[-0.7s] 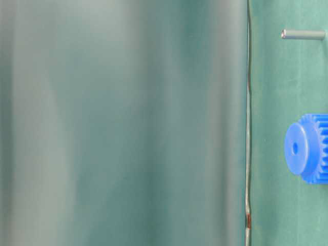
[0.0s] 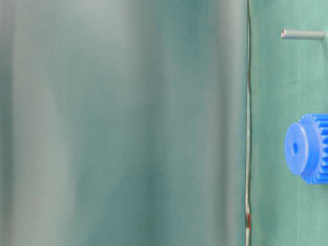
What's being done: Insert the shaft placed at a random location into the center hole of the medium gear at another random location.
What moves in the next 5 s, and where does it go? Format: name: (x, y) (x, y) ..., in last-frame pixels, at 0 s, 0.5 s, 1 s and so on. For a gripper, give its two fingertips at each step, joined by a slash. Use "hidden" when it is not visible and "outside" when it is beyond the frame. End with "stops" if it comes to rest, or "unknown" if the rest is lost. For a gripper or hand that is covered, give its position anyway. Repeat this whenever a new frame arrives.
silver metal shaft: (303, 34) (303, 34) (303, 34) (303, 34) (302, 35) (297, 38) (276, 47) (255, 57) (240, 72) (243, 109) (246, 145)
black robot gripper: outside (253, 32)/(239, 35) (271, 37)/(256, 38) (292, 43)/(278, 42) (289, 44)/(284, 44) (284, 47)/(279, 47) (263, 57)/(258, 57) (242, 66)/(238, 66) (226, 82)/(222, 81) (229, 119)/(225, 117) (232, 156)/(228, 154)

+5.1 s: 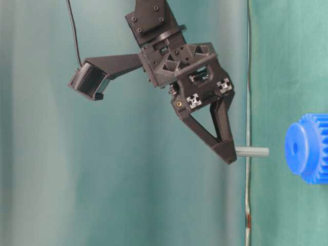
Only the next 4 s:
silver metal shaft: (247, 151) (261, 150) (278, 149) (296, 148) (305, 148) stops
black robot gripper: (232, 162)/(229, 160) (246, 160)/(242, 159) (263, 159)/(259, 158) (282, 159)/(277, 157) (290, 158)/(285, 156) (291, 158)/(285, 156) (298, 162)/(278, 151) (256, 159)/(240, 148) (242, 121)/(228, 115)

